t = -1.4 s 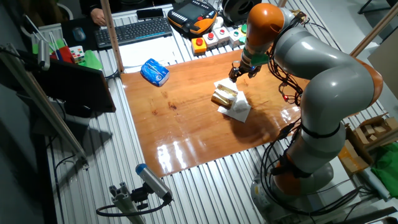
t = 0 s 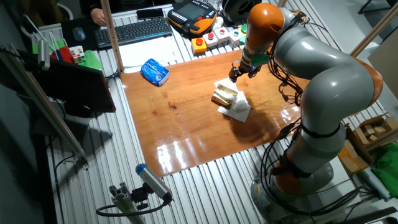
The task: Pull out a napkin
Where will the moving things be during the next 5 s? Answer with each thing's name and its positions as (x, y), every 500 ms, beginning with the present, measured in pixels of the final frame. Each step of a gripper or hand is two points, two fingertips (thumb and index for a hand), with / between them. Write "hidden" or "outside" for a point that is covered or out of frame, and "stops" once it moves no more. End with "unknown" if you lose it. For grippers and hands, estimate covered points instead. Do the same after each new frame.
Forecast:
gripper: (233, 81)/(248, 77) (233, 81)/(248, 77) (233, 81)/(248, 77) (233, 81)/(248, 76) (237, 81)/(243, 78) (240, 80)/(240, 80) (240, 80)/(240, 80) (240, 80)/(240, 80) (240, 80)/(240, 80) (240, 80)/(240, 80) (236, 83)/(237, 83)

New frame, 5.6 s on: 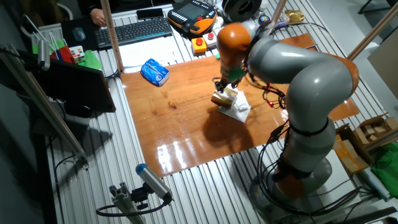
gripper: (222, 91)/(231, 87) (218, 94)/(228, 89) (216, 95)/(226, 90) (215, 95)/(225, 90) (216, 94)/(226, 89) (217, 93)/(225, 89) (219, 92)/(221, 91) (218, 89)/(218, 89) (219, 85)/(219, 85) (218, 81)/(218, 81) (222, 76)/(222, 76)

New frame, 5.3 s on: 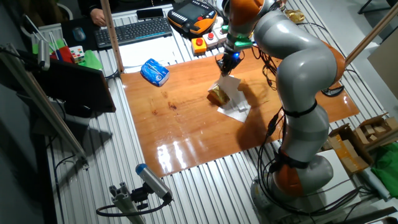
white napkin: (228, 86) (228, 86) (223, 88) (222, 91) (221, 95) (220, 101) (219, 105) (218, 99) (217, 98) (216, 97) (214, 97)
gripper: (223, 75)/(223, 75) (223, 75)/(223, 75) (218, 83)/(218, 83) (216, 86)/(216, 86) (215, 89)/(215, 89) (213, 93)/(216, 93) (209, 91)/(219, 92) (208, 90)/(221, 90) (207, 90)/(222, 88) (207, 89)/(222, 88) (210, 90)/(217, 89)

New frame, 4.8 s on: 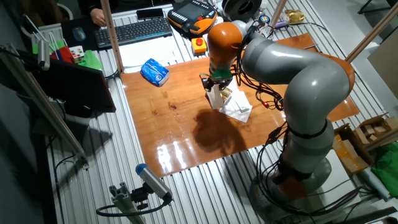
human hand on the left: (104, 22)/(103, 26) (104, 22)/(103, 26) (104, 22)/(103, 26) (104, 22)/(103, 26) (104, 22)/(103, 26) (104, 22)/(103, 26) (104, 22)/(103, 26) (104, 22)/(103, 26) (107, 18)/(106, 23) (119, 5)/(116, 11) outside

